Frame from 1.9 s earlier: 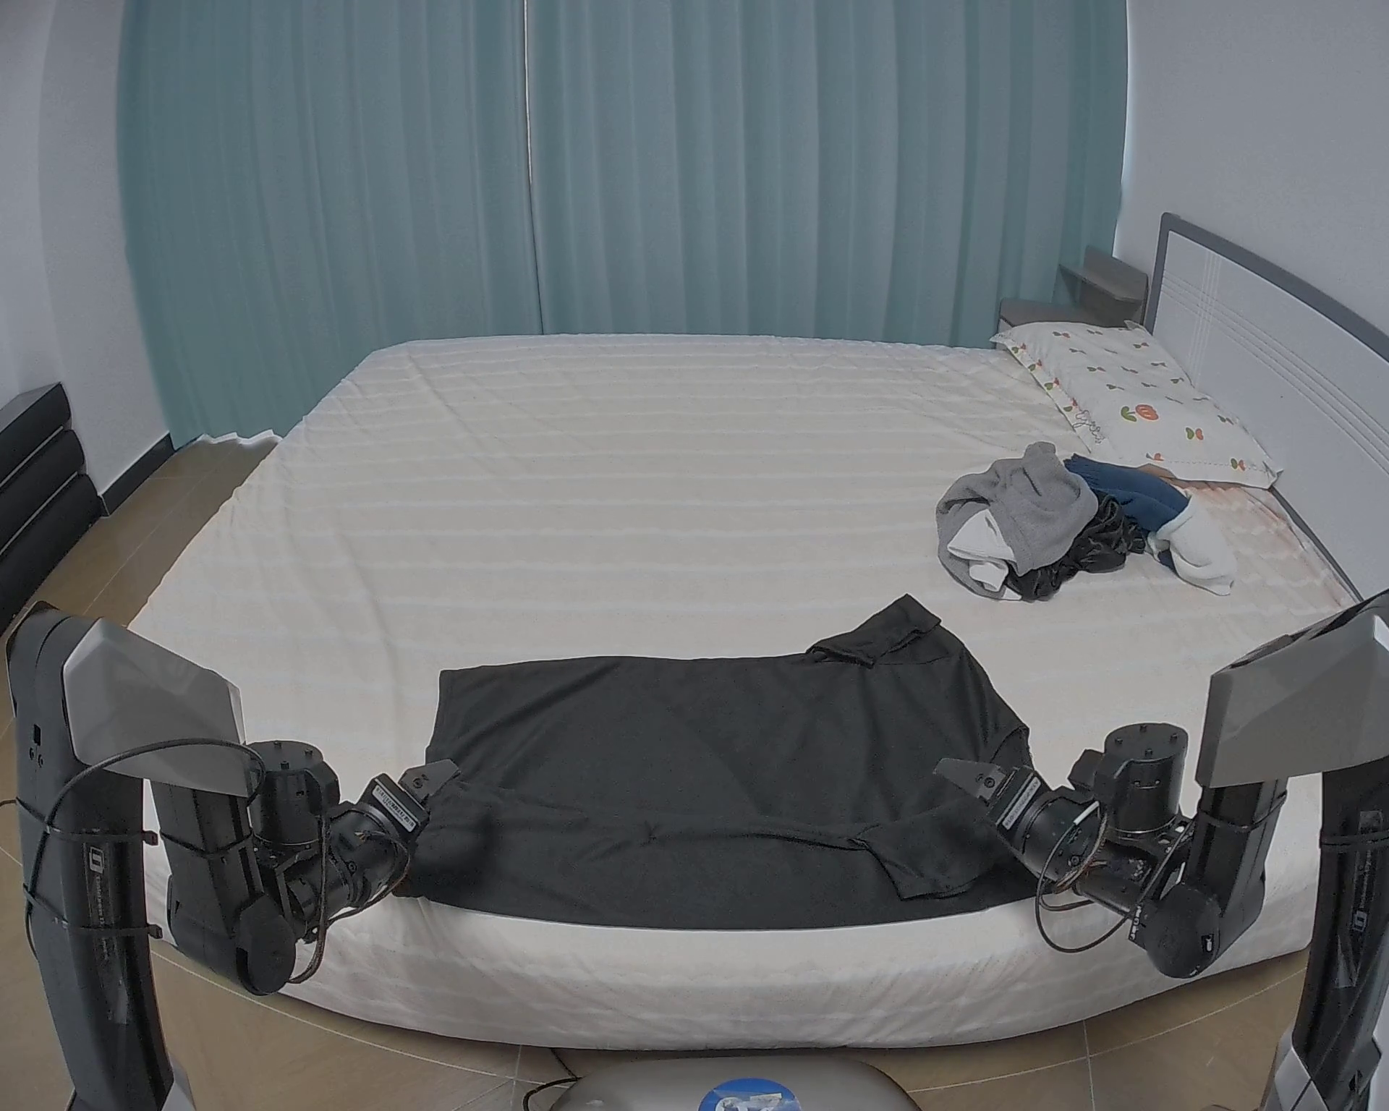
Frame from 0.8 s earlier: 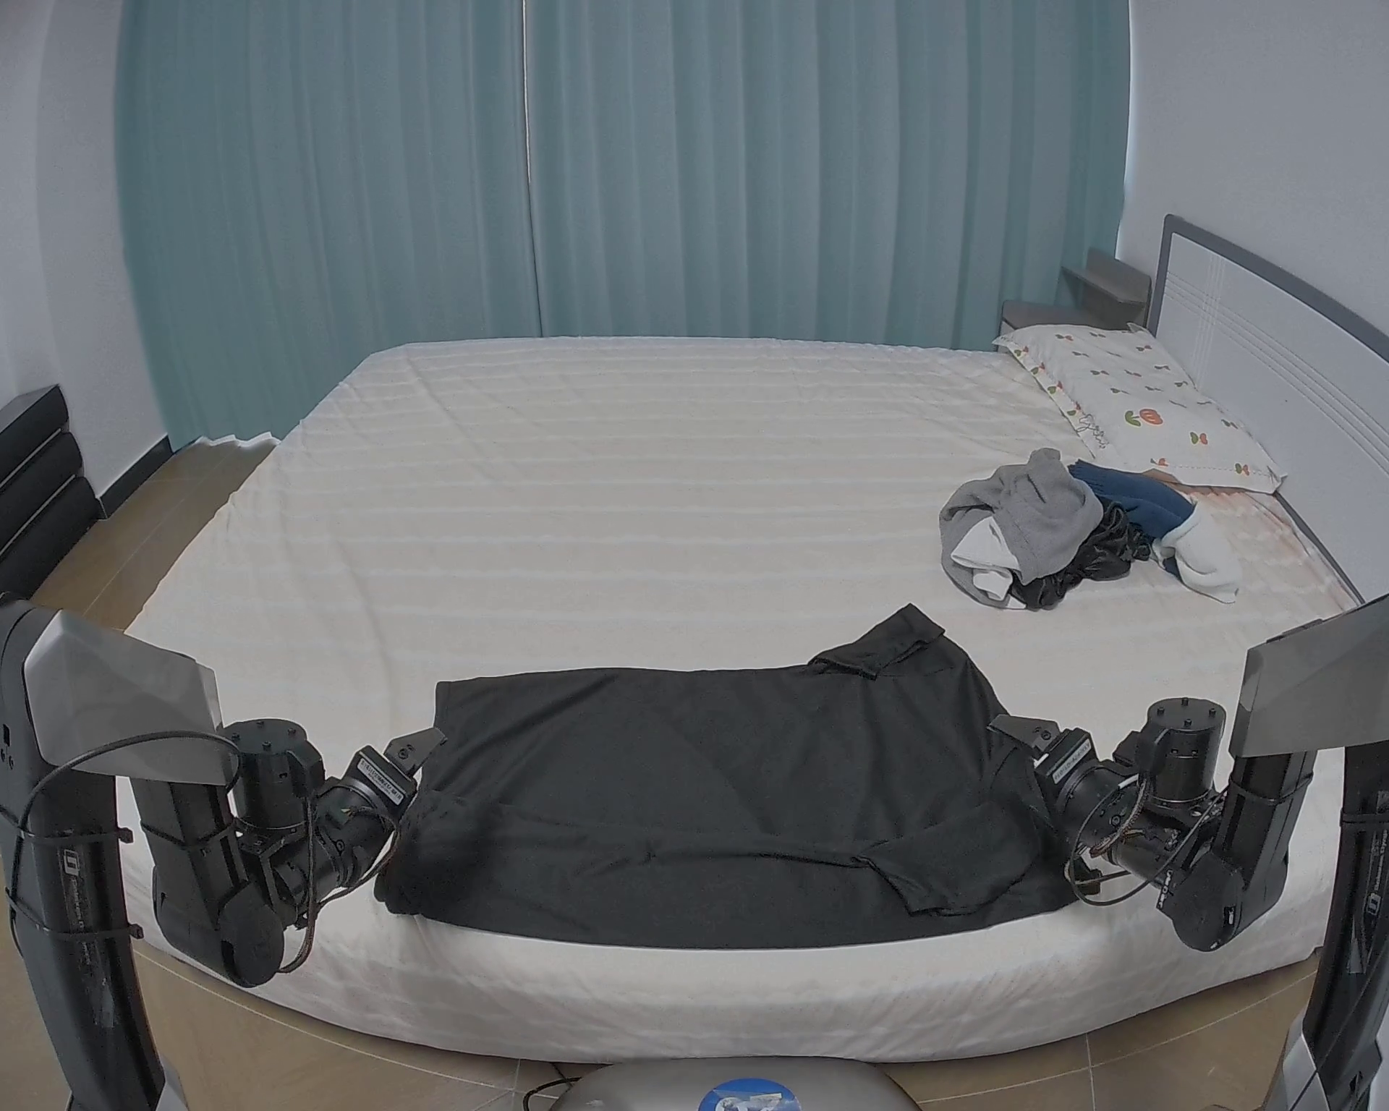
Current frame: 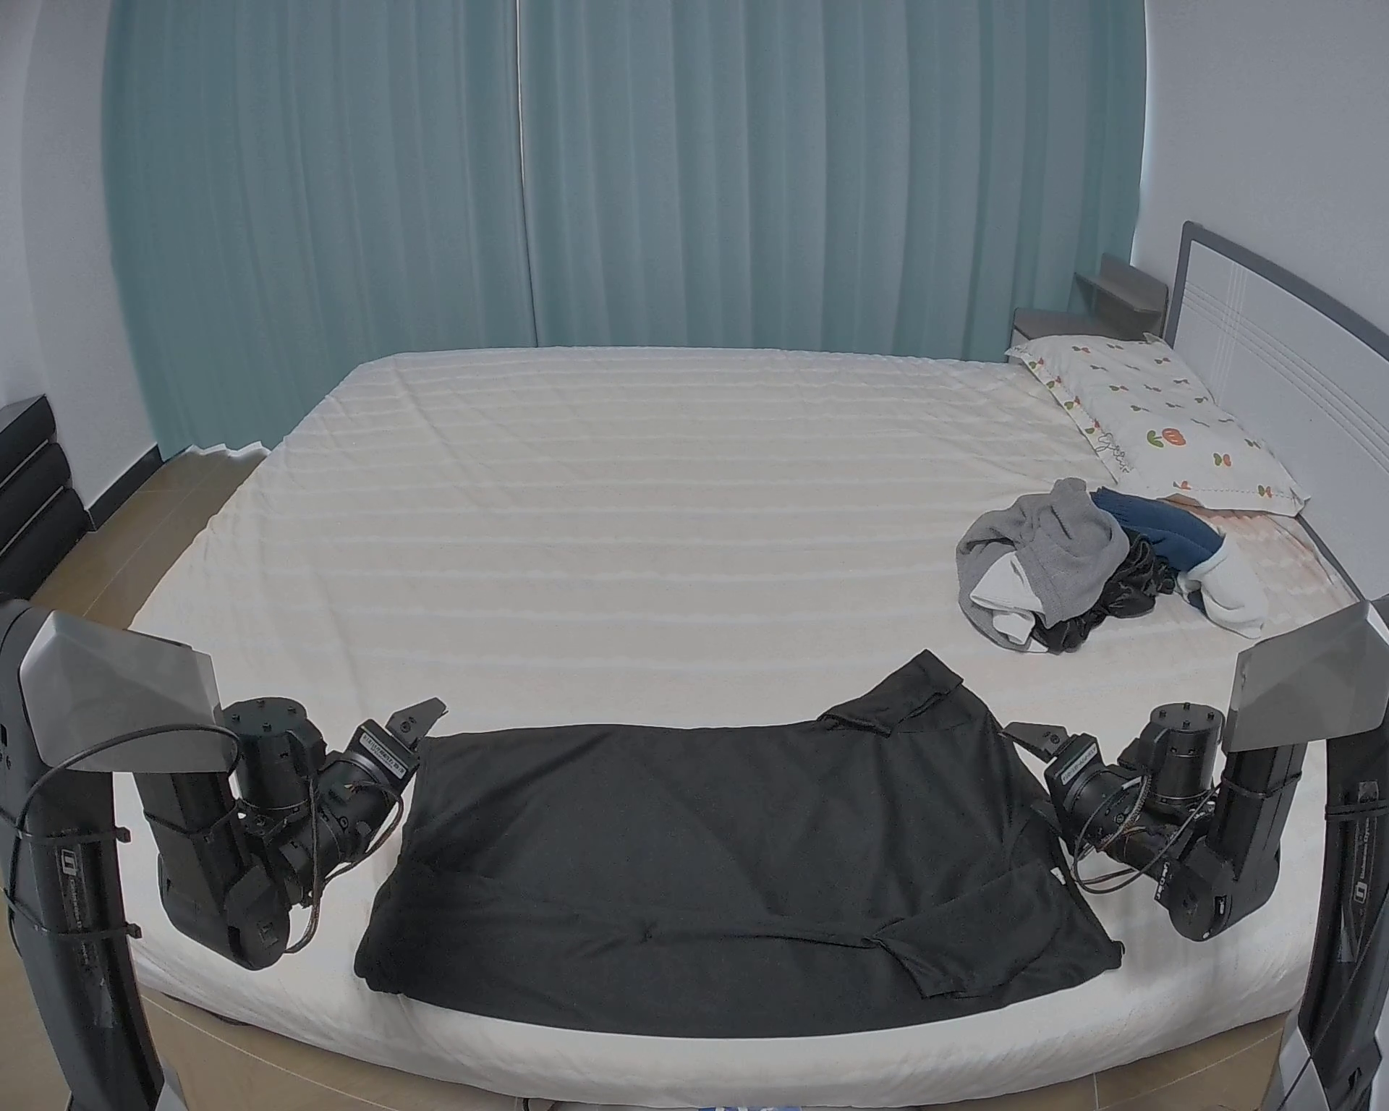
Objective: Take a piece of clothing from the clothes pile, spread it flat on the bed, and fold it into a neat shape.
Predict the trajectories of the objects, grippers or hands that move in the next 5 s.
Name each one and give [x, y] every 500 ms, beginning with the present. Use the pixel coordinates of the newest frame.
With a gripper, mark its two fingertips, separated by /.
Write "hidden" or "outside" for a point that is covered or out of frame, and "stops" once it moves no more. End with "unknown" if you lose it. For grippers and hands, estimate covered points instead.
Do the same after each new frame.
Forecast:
robot's left gripper: [396, 774]/[440, 706] [408, 739]/[468, 679] [412, 742]/[473, 690] [418, 750]/[471, 705] [438, 725]/[441, 722] [436, 717]/[439, 713] [437, 719]/[440, 716] [438, 719]/[441, 716] [434, 716]/[437, 713] [411, 693]/[414, 689] [410, 693]/[413, 689]
robot's right gripper: [1012, 722]/[1038, 794] [1001, 739]/[1029, 810] [989, 754]/[1021, 821] [988, 752]/[1019, 819] [993, 738]/[1025, 803] [984, 662]/[1028, 715] [955, 650]/[1006, 692] [965, 691]/[981, 704] [992, 670]/[995, 672] [1005, 661]/[1008, 663] [999, 660]/[1001, 662]

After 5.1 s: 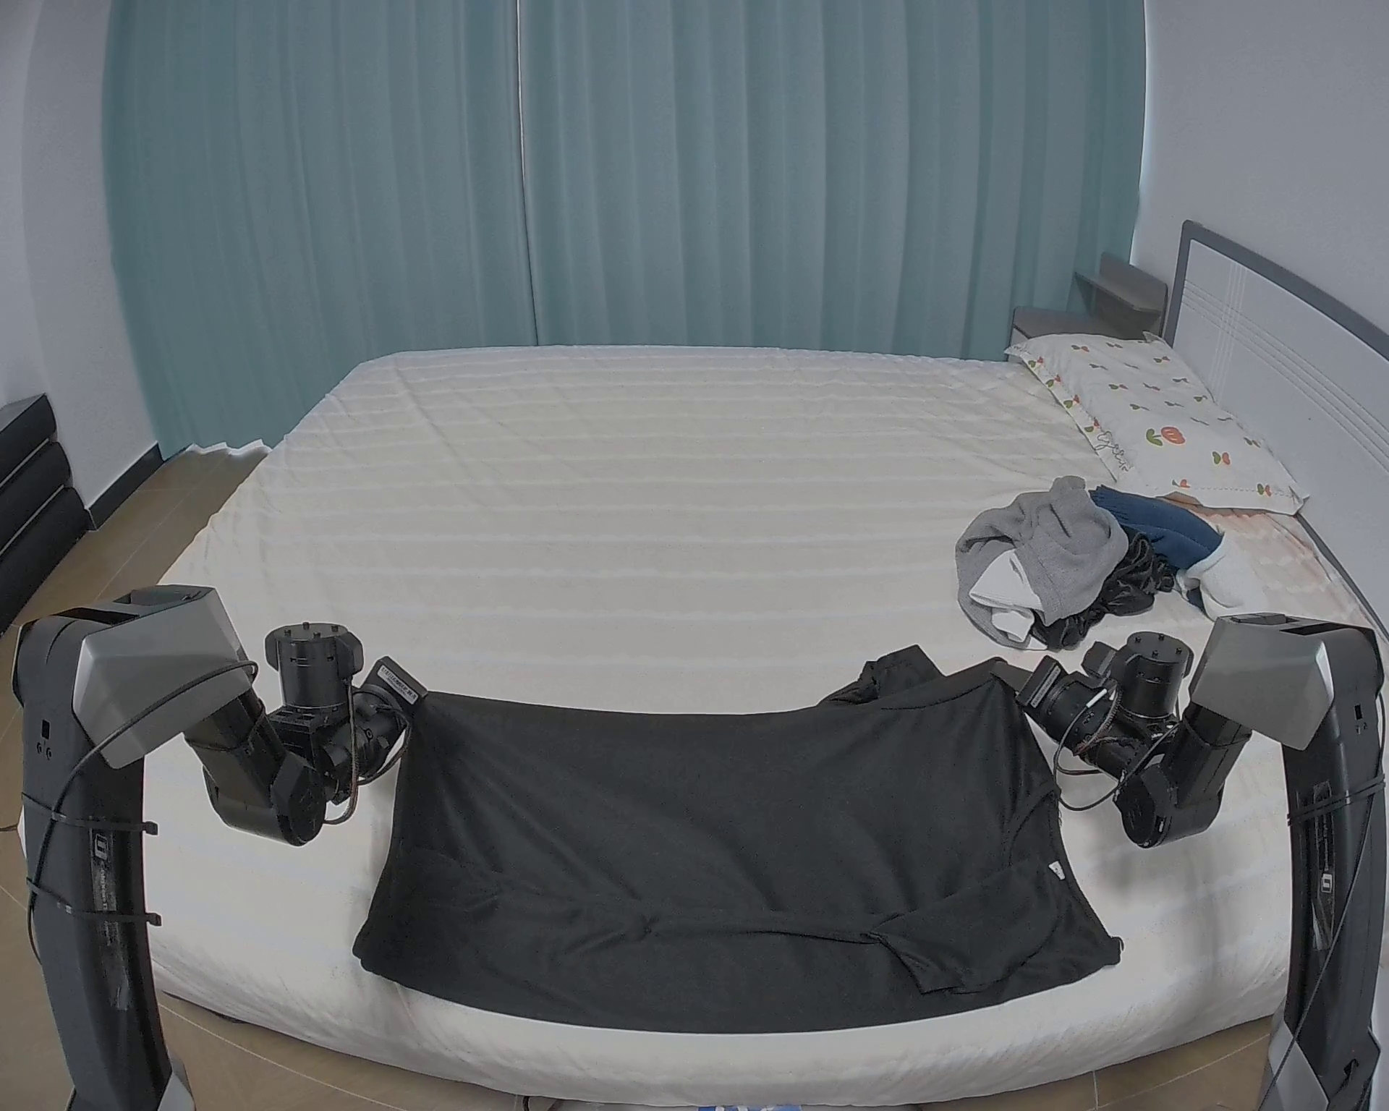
black T-shirt: [738, 851] [734, 844] [734, 848] [734, 852] [732, 853] [737, 872] [743, 896] [744, 905] stops
robot's left gripper: [409, 692]/[411, 688] [396, 682]/[399, 678] [396, 679]/[398, 675] [391, 690]/[394, 687] [383, 687]/[386, 683] [378, 716]/[382, 714] [376, 803]/[380, 801] [375, 839]/[379, 838] [370, 833]/[374, 831] [368, 850]/[372, 849] [336, 869]/[407, 846]
robot's right gripper: [1003, 659]/[1005, 661] [1012, 654]/[1014, 657] [1010, 666]/[1013, 668] [1021, 683]/[1023, 686] [1034, 678]/[1036, 680] [1047, 732]/[1049, 734] [1052, 818]/[1055, 818] [1056, 846]/[1059, 847] [1065, 840]/[1068, 841] [1070, 847]/[1073, 848] [1057, 841]/[1090, 854]

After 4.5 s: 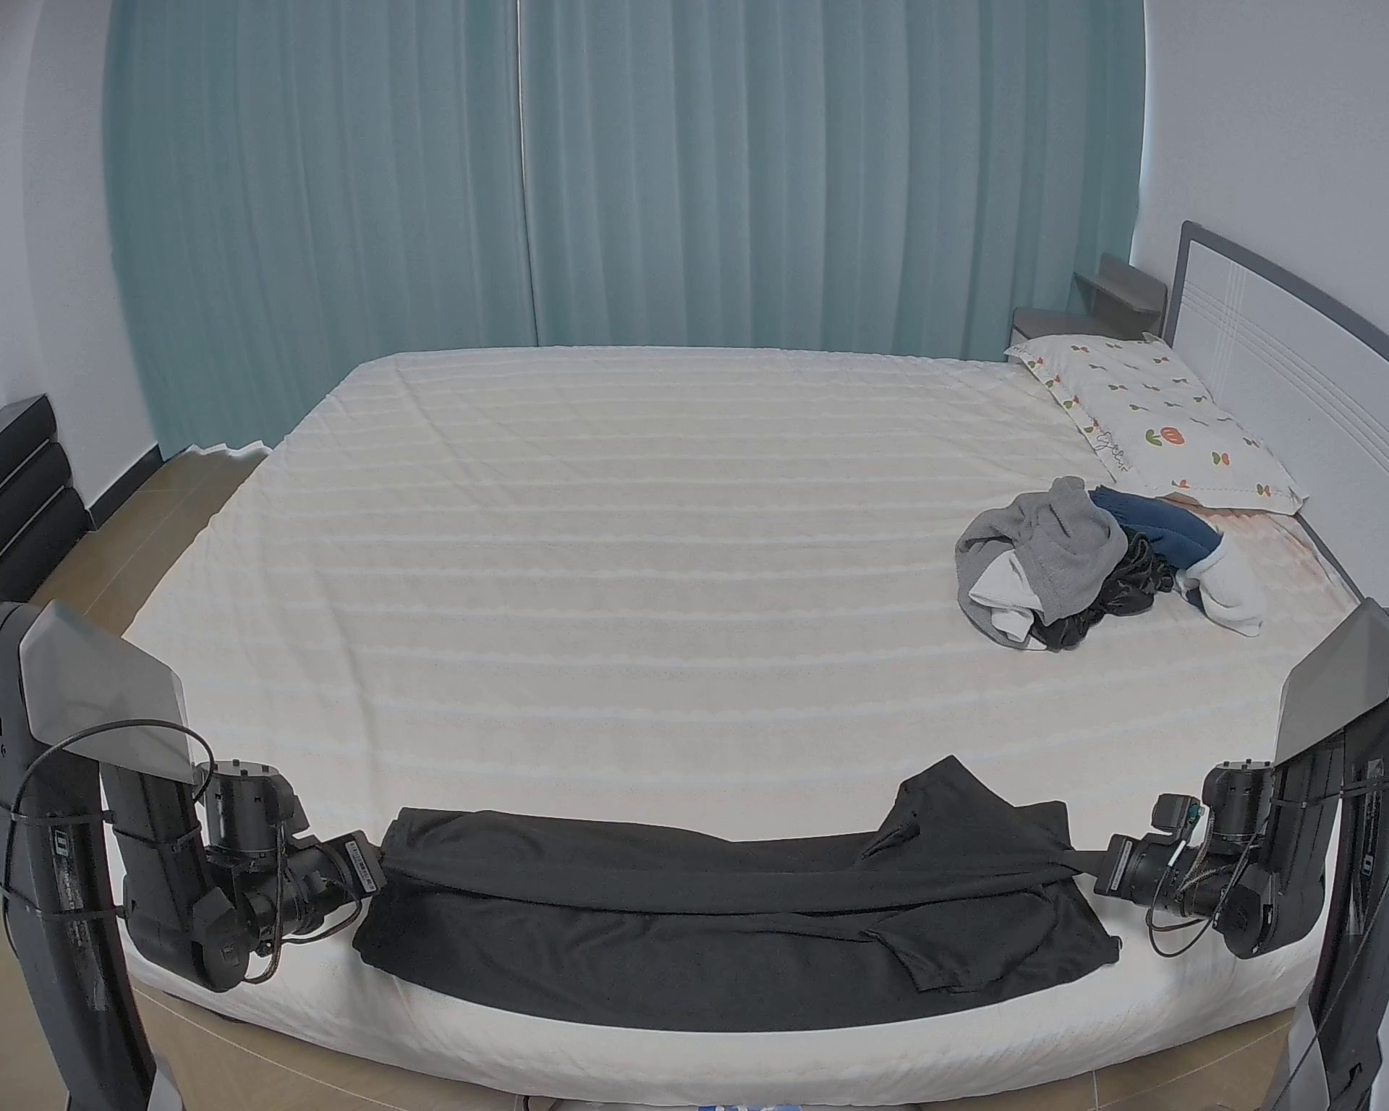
robot's left gripper: [368, 850]/[372, 849] [336, 869]/[407, 846] [302, 808]/[370, 771] [350, 750]/[420, 709] [446, 807]/[516, 757] [384, 886]/[450, 834] [358, 830]/[421, 771] [399, 817]/[470, 769] [392, 836]/[463, 790] [421, 798]/[425, 795] [398, 797]/[402, 793]
robot's right gripper: [1070, 847]/[1073, 848] [1057, 841]/[1090, 854] [1074, 772]/[1113, 808] [1070, 756]/[1106, 797] [1062, 773]/[1098, 815] [1059, 781]/[1095, 823] [1058, 782]/[1095, 824] [1054, 784]/[1091, 825] [1055, 777]/[1092, 818] [1037, 760]/[1075, 798] [1036, 782]/[1075, 820]

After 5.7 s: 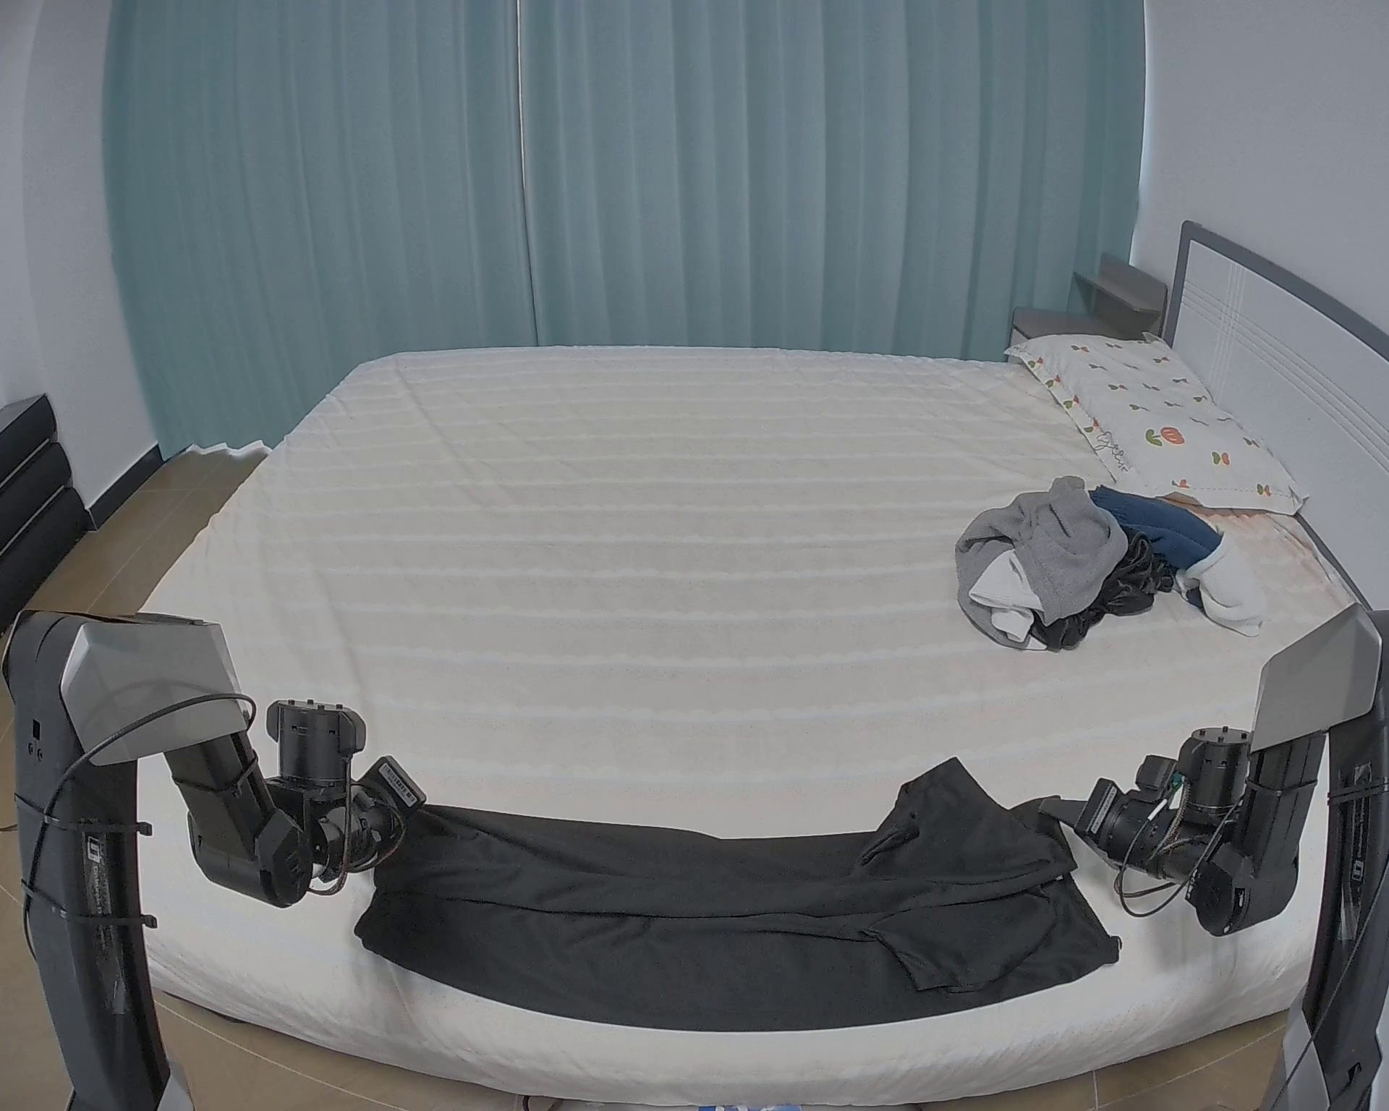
robot's left gripper: [402, 799]/[405, 796] [404, 801]/[409, 796] [381, 817]/[429, 748] [381, 793]/[423, 720] stops
robot's right gripper: [1049, 797]/[1051, 798] [1061, 792]/[1064, 795] [1060, 735]/[1098, 776] [983, 755]/[1027, 788] [981, 791]/[1017, 811] [1015, 810]/[1017, 811] [1050, 834]/[1052, 835] [1056, 866]/[1062, 866] [1039, 820]/[1085, 824] [932, 803]/[986, 833] [882, 812]/[944, 840]

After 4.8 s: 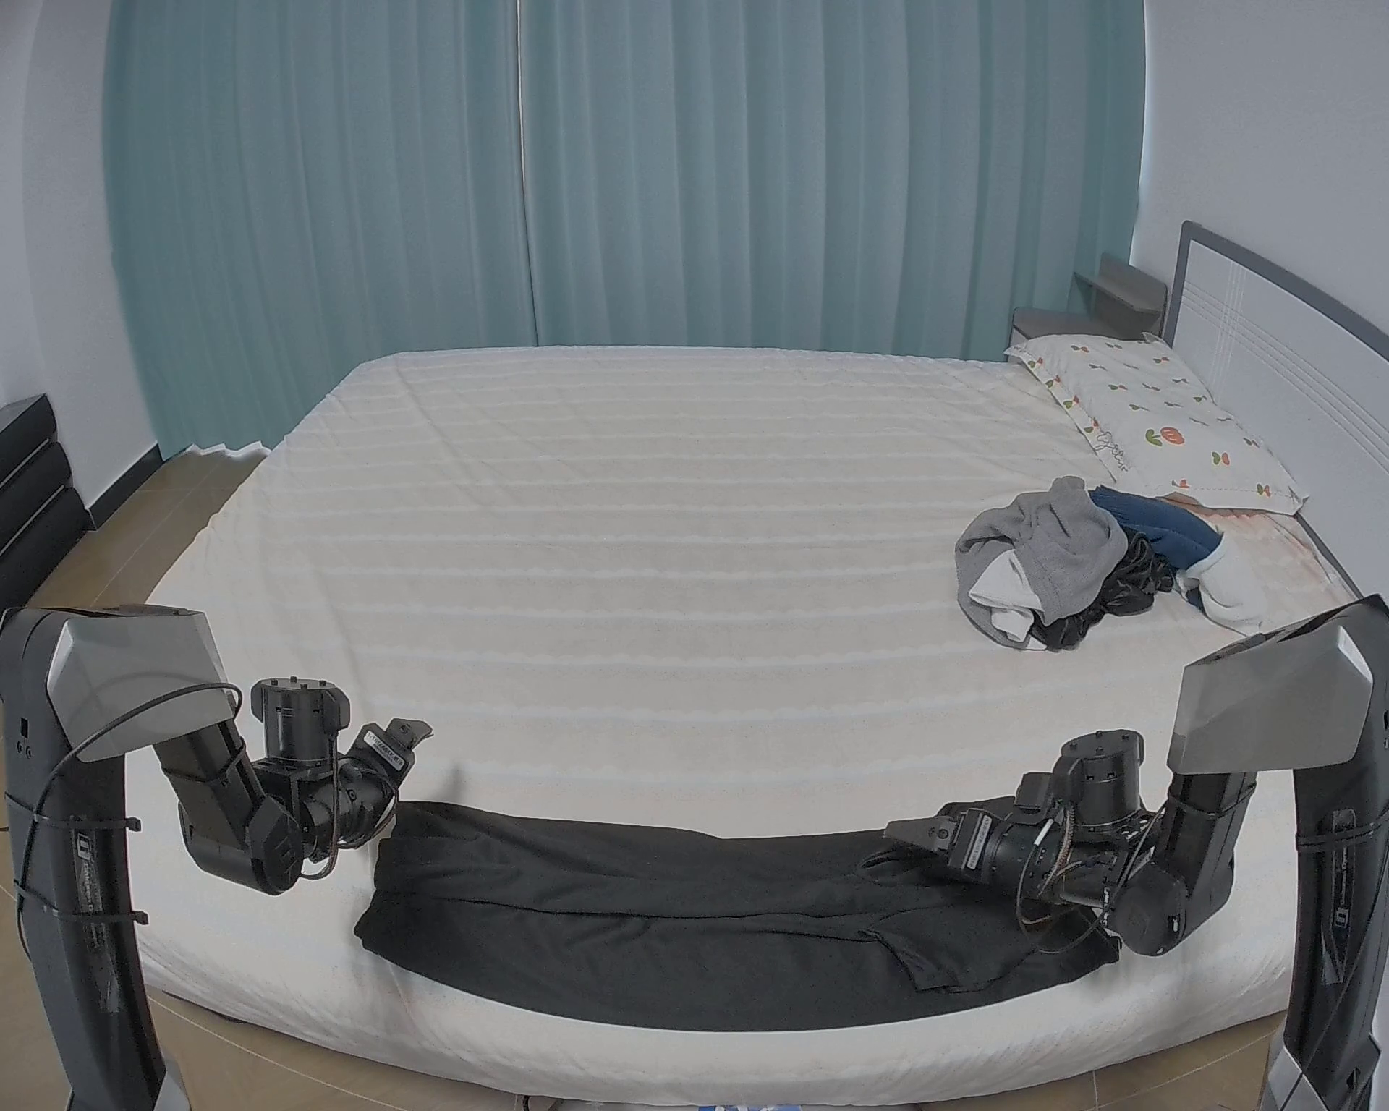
black T-shirt: [738, 914] [738, 912] [740, 910] [740, 909] [740, 909] [740, 909] [740, 909] [740, 903] [736, 859] stops
robot's left gripper: [381, 799]/[425, 729] [380, 799]/[425, 728] [381, 799]/[425, 728] [380, 799]/[425, 728] [380, 799]/[425, 728] [371, 789]/[415, 716] [363, 778]/[417, 701] [373, 856]/[430, 784] [373, 897]/[432, 828] [378, 915]/[442, 855] [398, 893]/[408, 884]
robot's right gripper: [895, 816]/[957, 845] [866, 804]/[929, 832] [840, 743]/[896, 785] [867, 736]/[925, 781] [858, 738]/[919, 784] [906, 758]/[958, 821] [951, 788]/[997, 856] [969, 821]/[1009, 884] [967, 864]/[1012, 924] stops

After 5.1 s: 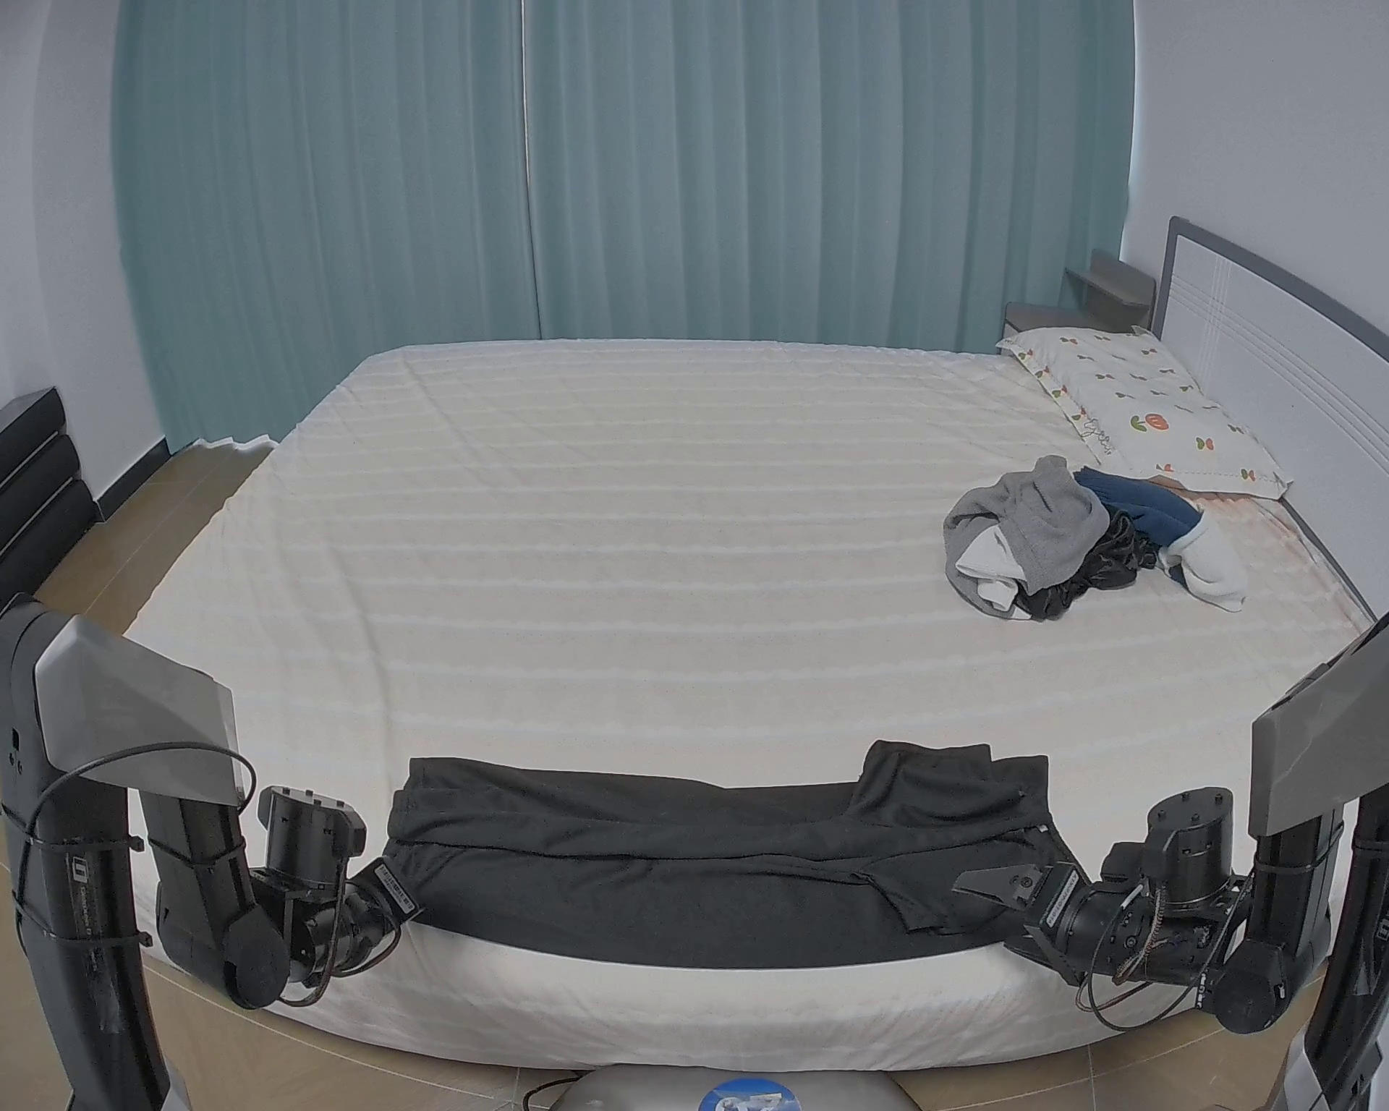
robot's left gripper: [398, 898]/[402, 895] [387, 926]/[391, 923] [344, 930]/[423, 888] [338, 847]/[404, 785] [364, 830]/[426, 768] [394, 803]/[397, 800] [381, 758]/[383, 753] [375, 741]/[377, 736] [375, 729]/[377, 724] [376, 726]/[377, 722] [376, 701]/[378, 697]
robot's right gripper: [964, 872]/[1010, 931] [964, 872]/[1010, 931] [963, 872]/[1009, 931] [963, 872]/[1009, 931] [962, 874]/[1008, 933] [963, 873]/[1009, 932] [981, 826]/[1022, 893] [968, 784]/[1008, 852] [964, 778]/[1007, 847] [984, 798]/[997, 819] [1000, 778]/[1002, 781]

